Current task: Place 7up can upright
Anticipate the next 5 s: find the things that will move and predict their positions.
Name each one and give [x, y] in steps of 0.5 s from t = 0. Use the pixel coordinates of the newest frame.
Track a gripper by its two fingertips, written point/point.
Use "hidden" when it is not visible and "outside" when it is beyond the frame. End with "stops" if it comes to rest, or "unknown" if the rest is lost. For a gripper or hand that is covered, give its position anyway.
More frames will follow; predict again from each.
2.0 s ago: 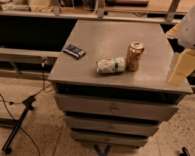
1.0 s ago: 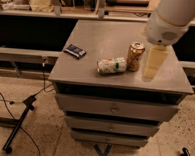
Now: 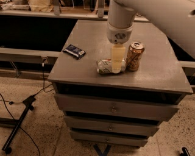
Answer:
white and green 7up can: [111, 66] [111, 66] [111, 66] [111, 66] [111, 66] [111, 66] [112, 66] [112, 66] [113, 66] [118, 54] [118, 49]
orange LaCroix can: [134, 57] [134, 57] [134, 57] [134, 57] [134, 57] [134, 57] [134, 57] [135, 57] [136, 57] [139, 57] [140, 58]
robot gripper with yellow fingers: [116, 76]/[117, 41] [113, 78]/[114, 45] [110, 80]/[111, 49] [107, 82]/[109, 52] [105, 85]/[108, 55] [104, 84]/[106, 54] [102, 78]/[104, 61] [102, 76]/[104, 61] [101, 75]/[103, 61] [105, 62]/[106, 49] [105, 57]/[107, 43]

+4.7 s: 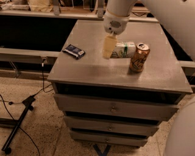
white and green 7up can: [120, 50] [118, 49] [119, 43] [120, 36] [120, 32] [118, 24] [117, 15] [118, 11] [121, 12] [121, 16] [120, 23]
robot gripper with yellow fingers: [106, 58]/[108, 44] [104, 56]/[107, 42] [106, 48]/[108, 35] [108, 38]/[110, 26] [108, 31]/[110, 21] [107, 21]/[108, 11] [106, 8]/[108, 3] [109, 2]/[111, 0] [113, 2]/[114, 0] [114, 9]/[115, 2] [114, 16]/[116, 9]

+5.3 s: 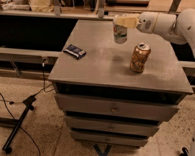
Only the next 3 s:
white and green 7up can: [120, 29] [119, 32] [119, 35] [120, 38] stops
robot gripper with yellow fingers: [115, 21]/[116, 16] [114, 25]/[116, 19] [114, 27]/[116, 22] [115, 30]/[117, 25] [116, 33]/[118, 27] [118, 32]/[120, 26] [120, 25]/[124, 19]

